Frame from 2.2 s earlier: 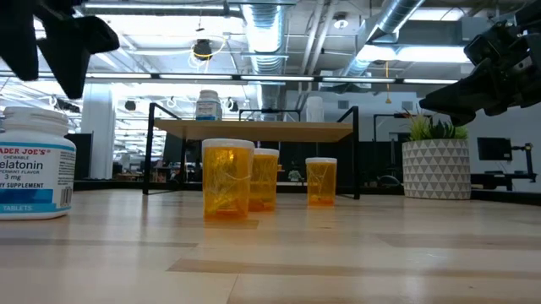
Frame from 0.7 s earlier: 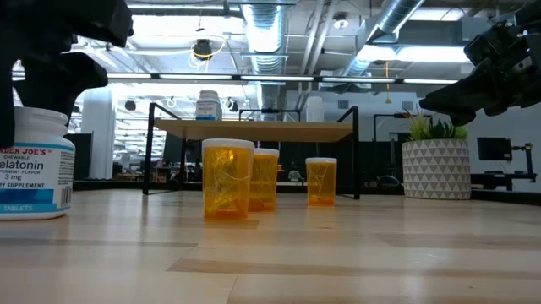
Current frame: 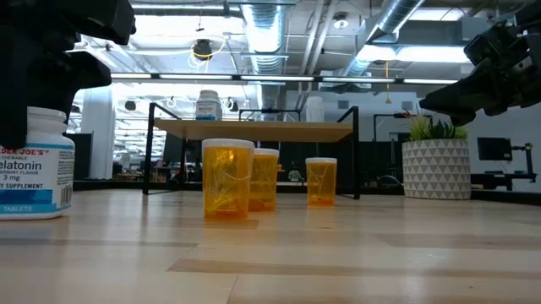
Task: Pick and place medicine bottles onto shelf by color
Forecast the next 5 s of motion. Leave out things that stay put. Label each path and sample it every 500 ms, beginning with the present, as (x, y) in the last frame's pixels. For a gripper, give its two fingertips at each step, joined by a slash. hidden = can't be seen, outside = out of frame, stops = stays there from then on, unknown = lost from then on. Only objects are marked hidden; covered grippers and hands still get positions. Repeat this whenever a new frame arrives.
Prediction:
white melatonin bottle with blue label: (35, 164) (101, 59) (181, 44) (205, 78) (202, 89) (199, 97) (201, 102) stops
robot's left gripper: (60, 149)/(30, 147) (123, 54)/(101, 49) (185, 42)/(178, 40) (206, 73)/(201, 72) (204, 88)/(198, 87) (202, 90)/(196, 89) (206, 97)/(200, 97) (206, 96)/(199, 97) (211, 86)/(203, 89) (225, 58)/(219, 59) (214, 52)/(204, 44)

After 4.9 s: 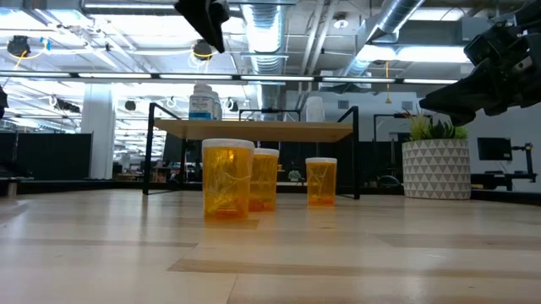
robot's left gripper: (220, 52)/(210, 45) (188, 53)/(175, 40) (163, 49)/(147, 33) (143, 50)/(130, 34) (148, 60)/(138, 42) (152, 69)/(142, 54) (149, 74)/(135, 57) (149, 82)/(137, 65) (151, 76)/(140, 62) (152, 77)/(141, 65) (150, 95)/(138, 87)

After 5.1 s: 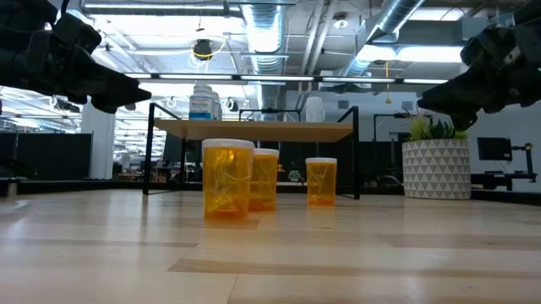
orange pill bottle with white cap: (321, 182) (321, 182) (321, 182) (321, 182) (321, 182) (321, 182) (321, 182) (320, 182) (306, 162) (259, 73) (256, 67)
robot's right gripper: (421, 94)/(416, 103) (408, 56)/(402, 69) (365, 73)/(363, 90) (343, 118)/(338, 127) (324, 152)/(318, 154) (323, 167)/(317, 166) (315, 177)/(311, 172) (314, 177)/(311, 172) (302, 163)/(303, 163) (254, 66)/(257, 71) (250, 60)/(254, 63)

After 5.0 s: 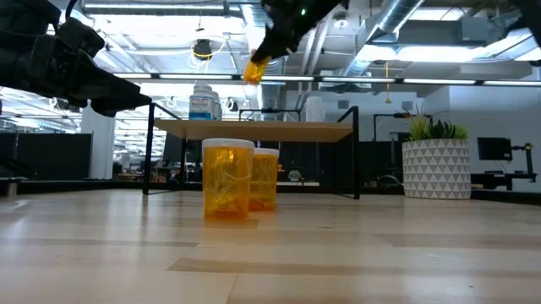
orange pill bottle with white cap: (256, 67) (258, 102) (260, 105) (262, 108) stops
robot's right gripper: (250, 60)/(254, 63) (251, 97)/(256, 98) (258, 104)/(263, 105) (255, 105)/(259, 107) (254, 105)/(260, 107) (248, 98)/(255, 100) (245, 83)/(251, 85) (278, 52)/(280, 60) (304, 43)/(299, 56) (320, 10)/(313, 28) outside

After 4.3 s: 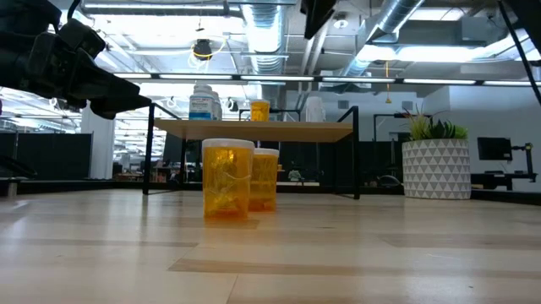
robot's left gripper: (150, 102)/(139, 93) (150, 102)/(139, 93) (150, 102)/(139, 93) (150, 102)/(139, 93) (149, 103)/(136, 91) (149, 103)/(136, 92) (149, 104)/(136, 93) (149, 108)/(136, 98) (149, 109)/(136, 98) (149, 110)/(136, 100) (149, 113)/(136, 104)
robot's right gripper: (316, 25)/(308, 41) outside/(321, 6) outside outside outside outside/(314, 7) (316, 16)/(307, 40) outside/(372, 16) (398, 21)/(380, 46) (319, 83)/(317, 96) (294, 94)/(296, 106)

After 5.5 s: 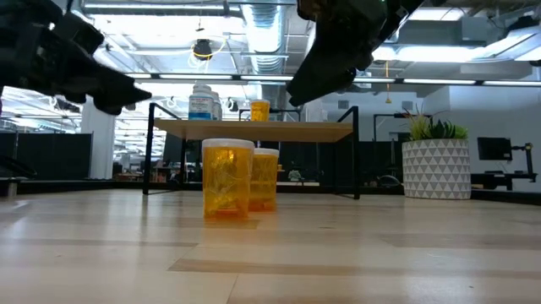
orange pill bottle with white cap: (260, 180) (260, 180) (260, 180) (260, 180) (260, 180) (260, 180) (260, 180) (260, 180) (260, 180) (256, 179) (252, 167)
robot's left gripper: (150, 94)/(134, 84) (146, 80)/(130, 69) stops
robot's right gripper: (288, 91)/(292, 103) (289, 91)/(292, 104) (281, 92)/(287, 104) (271, 78)/(276, 94) (256, 90)/(260, 105) (247, 82)/(253, 101) (247, 82)/(255, 103) (264, 98)/(265, 114) (274, 138)/(281, 145) (248, 154)/(259, 154) (241, 173)/(251, 169)

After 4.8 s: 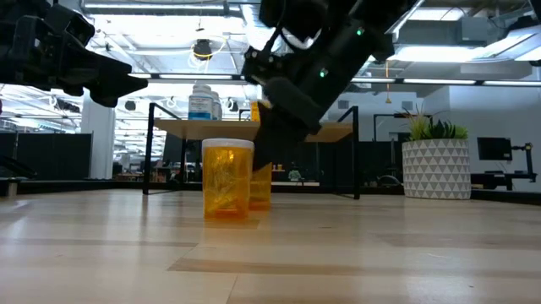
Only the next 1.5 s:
orange pill bottle with white cap: (254, 179) (248, 148) (242, 117) (238, 99)
robot's right gripper: (243, 171)/(254, 168) (241, 171)/(252, 169) (233, 139)/(241, 141) (236, 73)/(243, 77)

